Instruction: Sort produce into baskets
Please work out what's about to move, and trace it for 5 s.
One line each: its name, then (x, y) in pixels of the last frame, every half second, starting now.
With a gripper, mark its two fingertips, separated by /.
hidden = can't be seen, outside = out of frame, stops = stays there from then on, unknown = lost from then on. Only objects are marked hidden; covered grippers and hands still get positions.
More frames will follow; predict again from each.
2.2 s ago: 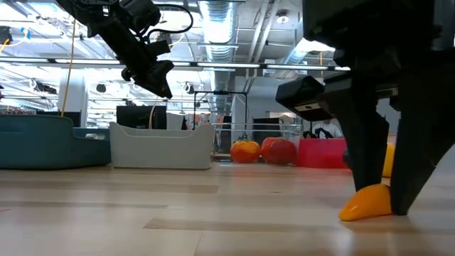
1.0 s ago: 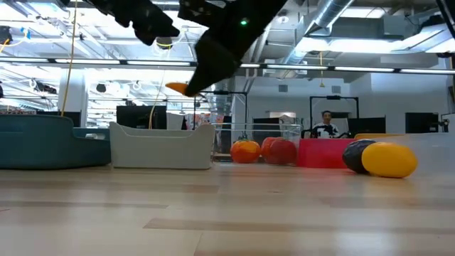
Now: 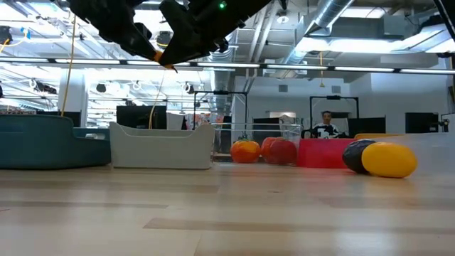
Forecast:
small orange pepper: (164, 60) (164, 60) (165, 62) (166, 81) (165, 116) hidden hidden hidden hidden hidden hidden
robot's left gripper: (160, 60)/(155, 56) (158, 59)/(158, 58) (159, 60)/(159, 59) (164, 79)/(164, 79) (168, 113)/(169, 113) (164, 120)/(169, 126) stops
robot's right gripper: (164, 63)/(167, 63) (164, 63)/(167, 63) (162, 62)/(171, 64) (217, 32)/(224, 36) (285, 23)/(290, 31) (336, 32)/(333, 47) (378, 76)/(372, 86) outside/(444, 72) outside outside outside

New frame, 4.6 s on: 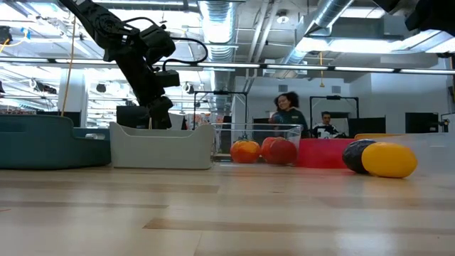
dark avocado: hidden hidden hidden hidden hidden hidden (421, 82) (427, 98) hidden hidden hidden
robot's left gripper: (164, 120)/(170, 127) (164, 120)/(170, 127) (165, 120)/(170, 127) (166, 121)/(171, 127) (166, 121)/(171, 127) (166, 121)/(171, 127) (166, 120)/(171, 127) (166, 120)/(171, 127) (166, 119)/(171, 126) (195, 78)/(198, 80) (215, 44)/(216, 37)
robot's right gripper: outside outside outside outside outside outside (430, 84)/(425, 79) (435, 101)/(435, 94) (430, 104)/(432, 95) (413, 104)/(418, 100) (377, 104)/(383, 108)

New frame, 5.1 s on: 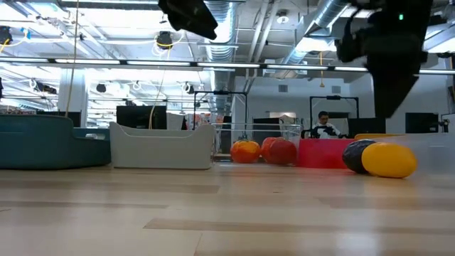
yellow mango: (389, 160) (389, 160) (387, 159) (337, 113) (274, 38) (240, 4) (227, 1) (222, 0) stops
robot's left gripper: (216, 39)/(216, 30) (215, 34)/(216, 24) (215, 34)/(215, 24) (223, 19)/(219, 8) outside outside outside outside outside outside outside
robot's right gripper: (379, 117)/(387, 116) (389, 158)/(394, 144) (389, 164)/(392, 153) (345, 124)/(346, 124) (273, 15)/(271, 39) outside/(242, 7) outside outside stops

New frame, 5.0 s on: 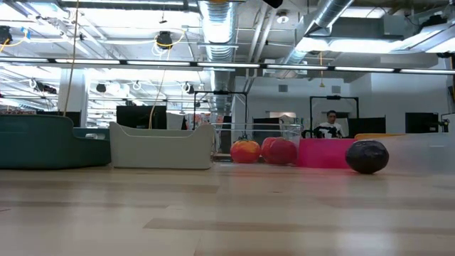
yellow mango: (220, 0) (221, 0) (221, 0) (221, 0) (220, 9) (212, 45) hidden hidden hidden hidden hidden
robot's left gripper: outside outside outside outside outside (206, 50)/(203, 48) (184, 78)/(184, 78) (180, 74)/(179, 73) (150, 45)/(149, 43) (133, 53)/(133, 53) (117, 49)/(117, 49)
robot's right gripper: outside outside outside outside outside/(244, 17) (305, 35)/(302, 54) (303, 54)/(306, 67) (312, 56)/(313, 68) (317, 57)/(315, 68) stops

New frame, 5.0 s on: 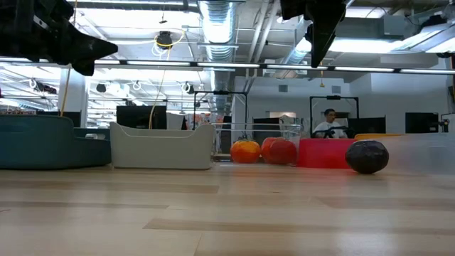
dark avocado: (367, 156) (367, 156) (367, 156) (367, 156) (367, 156) (367, 156) (367, 156) (367, 156) (367, 156) (367, 156) (363, 139)
robot's left gripper: (117, 49)/(117, 49) (117, 59)/(117, 59) (116, 67)/(116, 67) (116, 71)/(116, 71) stops
robot's right gripper: (317, 57)/(315, 68) (324, 58)/(321, 69) (339, 85)/(333, 90) (342, 112)/(337, 113) (347, 131)/(351, 127) (359, 144)/(360, 138) (358, 143)/(359, 137) (359, 145)/(360, 138) (369, 166)/(366, 154) (369, 166)/(368, 156) (365, 154)/(365, 146)

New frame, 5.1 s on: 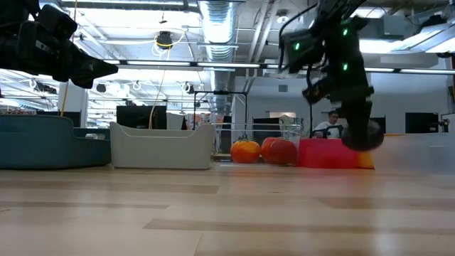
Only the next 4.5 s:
dark avocado: (363, 135) (396, 120) (427, 105) (428, 105) hidden hidden hidden hidden hidden hidden
robot's right gripper: (364, 145)/(364, 138) (386, 105)/(394, 103) (427, 112)/(432, 104) (431, 112)/(436, 104) (397, 102)/(407, 99) (324, 47)/(328, 59) (314, 59)/(314, 60) (312, 76)/(312, 76) (333, 81)/(333, 81) (349, 79)/(349, 80)

